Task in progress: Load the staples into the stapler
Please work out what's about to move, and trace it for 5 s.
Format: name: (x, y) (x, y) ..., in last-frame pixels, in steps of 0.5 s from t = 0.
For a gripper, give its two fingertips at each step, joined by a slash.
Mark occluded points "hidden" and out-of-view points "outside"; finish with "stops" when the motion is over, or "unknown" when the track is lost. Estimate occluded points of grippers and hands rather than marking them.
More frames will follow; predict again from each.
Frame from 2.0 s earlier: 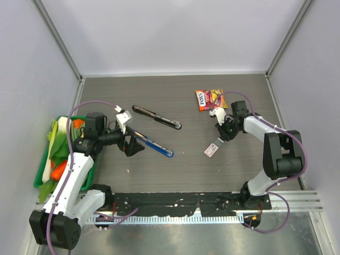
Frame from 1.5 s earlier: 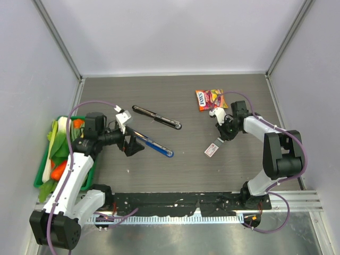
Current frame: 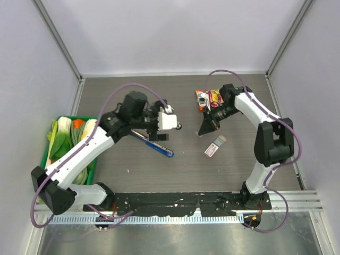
robot's left gripper: (168, 112)/(169, 134) (190, 132)/(183, 151) (193, 133)/(188, 147) (196, 133)/(192, 145) (195, 136)/(193, 144) (195, 138)/(193, 142) (195, 139)/(193, 142) (195, 139)/(194, 143) (192, 143)/(192, 146) (184, 132)/(182, 149) (190, 147)/(187, 160)
robot's right gripper: (199, 134)/(199, 133) (196, 136)/(196, 135) (196, 139)/(196, 138) (195, 139)/(195, 139) (196, 140)/(195, 139) (196, 140)/(196, 139) (196, 140)/(196, 139) (197, 140)/(196, 138) (199, 138)/(198, 137) (208, 142)/(209, 140) (219, 130)/(220, 128)

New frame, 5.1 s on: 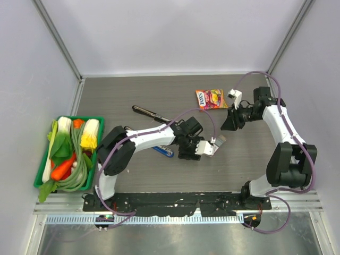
small silver staple strip: hidden hidden hidden hidden (182, 95) (183, 104) (184, 109) (184, 108) (185, 106) (187, 107) (190, 109)
robot's left gripper: (192, 149)/(189, 159) (189, 153)/(188, 158) (189, 154)/(188, 156) (190, 114)/(191, 116) (187, 97)/(188, 98) (187, 102)/(188, 103) (185, 104)/(185, 105) (184, 100)/(184, 101) (184, 99)/(185, 100) (189, 104)/(189, 104) (190, 106)/(191, 106)
robot's right gripper: (221, 129)/(223, 126) (226, 126)/(228, 124) (225, 126)/(227, 123) (218, 131)/(220, 125) (201, 128)/(199, 118) (205, 118)/(204, 109) (203, 117)/(208, 111) (198, 107)/(200, 100) (192, 107)/(192, 103) (189, 112)/(189, 106) (188, 114)/(188, 110)

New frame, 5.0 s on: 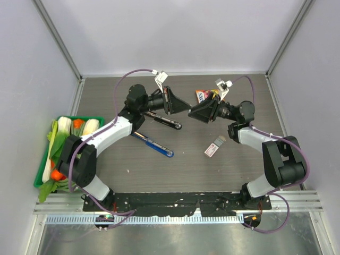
small silver staple strip: (190, 109) (190, 110) (191, 111) (191, 111) (192, 111) (193, 111) (190, 129) (187, 156) (189, 168) (189, 168) hidden
robot's left gripper: (190, 106)/(191, 106) (190, 106)/(191, 106) (191, 107)/(192, 108) (192, 108)/(193, 108) (192, 108)/(193, 108) (185, 103)/(190, 107) (142, 91)/(154, 98) (108, 115)/(127, 123) (108, 124)/(126, 131) (110, 128)/(127, 136) (111, 128)/(128, 135)
robot's right gripper: (188, 114)/(188, 110) (190, 112)/(190, 109) (191, 112)/(191, 109) (191, 113)/(191, 110) (191, 113)/(191, 111) (191, 113)/(191, 112) (187, 105)/(188, 102) (182, 119)/(184, 117) (200, 151)/(200, 140) (195, 170)/(190, 157) (194, 171)/(189, 162)

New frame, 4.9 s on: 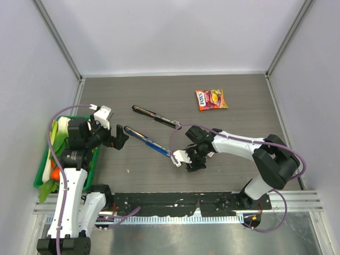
robot's left gripper: (111, 128)/(128, 135) (111, 127)/(128, 135) (113, 128)/(129, 135) (126, 123)/(139, 134) (149, 118)/(154, 138) (171, 134)/(168, 149) (184, 143)/(180, 154) (185, 145)/(183, 149) stops
robot's right gripper: (194, 170)/(189, 160) (193, 171)/(190, 164) (191, 170)/(189, 168) (191, 168)/(190, 166) (188, 151)/(187, 149) (185, 150)/(184, 149) (187, 147)/(186, 146) (187, 147)/(186, 146) (187, 147)/(186, 146) (188, 147)/(186, 144) (197, 142)/(195, 137)

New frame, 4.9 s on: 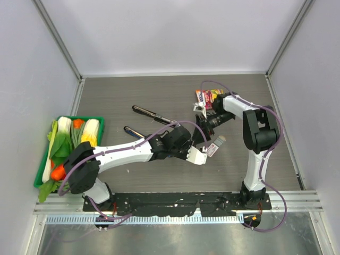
small silver staple strip: hidden hidden (186, 132) (190, 138) (191, 141) (192, 142) (192, 143) (192, 144) (192, 145) stops
robot's left gripper: (185, 146)/(185, 148) (183, 142)/(183, 143) (185, 134)/(186, 135) (189, 139)/(189, 140) (190, 142)/(191, 142) (191, 143)/(191, 144) (192, 144)/(192, 145) (192, 144)/(192, 145) (192, 146)/(192, 147) stops
robot's right gripper: (194, 143)/(192, 139) (214, 136)/(217, 128) (213, 138)/(216, 123) (200, 148)/(197, 135) (197, 144)/(195, 133) (194, 145)/(193, 138) (194, 142)/(193, 138) (194, 143)/(193, 138) (194, 145)/(193, 141) (193, 147)/(192, 143) (192, 147)/(192, 144)

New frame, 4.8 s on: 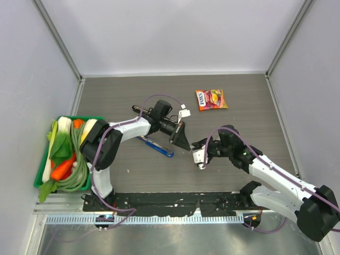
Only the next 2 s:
small silver staple strip: (192, 147) (191, 146) (189, 144) (181, 129) (176, 118)
robot's left gripper: (190, 149)/(190, 149) (190, 147)/(190, 148) (183, 136)/(185, 140) (136, 102)/(147, 109) (102, 122)/(120, 127)
robot's right gripper: (193, 148)/(192, 144) (192, 147)/(192, 144) (192, 145)/(192, 143) (186, 129)/(187, 126) (174, 116)/(175, 114)

